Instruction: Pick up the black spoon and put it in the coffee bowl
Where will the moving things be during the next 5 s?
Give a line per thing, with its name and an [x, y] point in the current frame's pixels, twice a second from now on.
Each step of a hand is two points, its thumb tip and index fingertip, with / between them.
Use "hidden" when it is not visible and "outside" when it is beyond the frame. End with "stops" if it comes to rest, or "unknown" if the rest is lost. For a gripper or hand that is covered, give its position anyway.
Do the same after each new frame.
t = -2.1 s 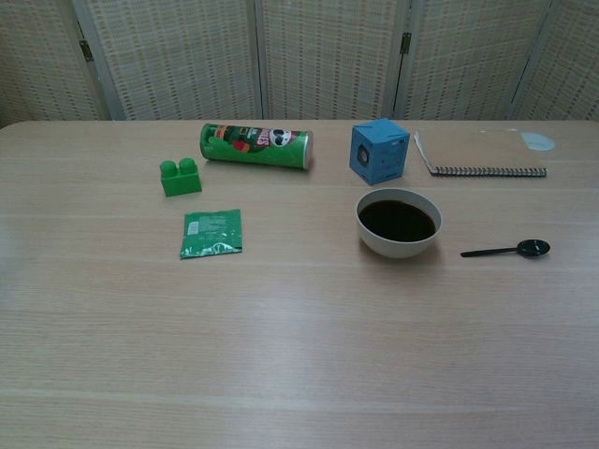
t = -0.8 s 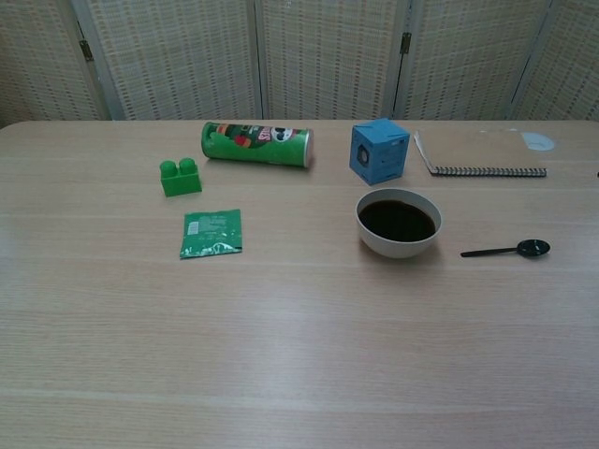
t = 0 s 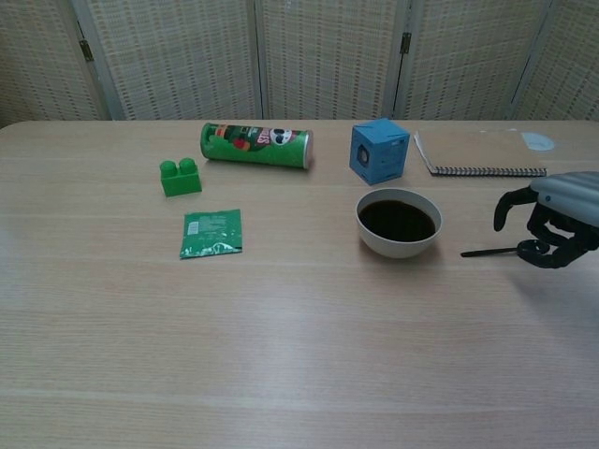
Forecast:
black plastic spoon: [507, 250] [507, 250] [507, 250] [507, 250] [506, 250] [510, 247] [523, 226] [507, 185] [418, 181] [379, 196] [373, 204]
right robot hand: [518, 252]/[498, 229] [490, 256]/[477, 241] [475, 256]/[467, 245] [469, 259]/[466, 252] [470, 259]/[467, 253] [474, 256]/[471, 249] [486, 230]/[484, 224] [474, 176]/[470, 170] [394, 152]/[389, 145] [361, 162]/[357, 156] [361, 171]/[358, 165]

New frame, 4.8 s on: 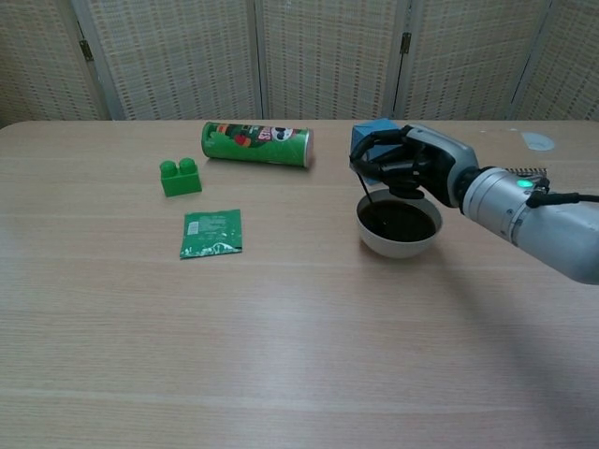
black plastic spoon: [372, 201] [375, 207] [383, 202] [372, 206] [394, 210] [384, 214] [382, 213] [383, 207] [369, 216] [373, 223] [379, 222]
right robot hand: [356, 166]/[353, 159] [367, 176]/[364, 171] [372, 170]/[368, 166] [361, 177]/[356, 172] [385, 184]/[382, 179] [370, 189]/[366, 184] [367, 189]/[362, 183] [369, 181]/[364, 176] [355, 190]/[348, 170] [398, 182]/[383, 147] outside

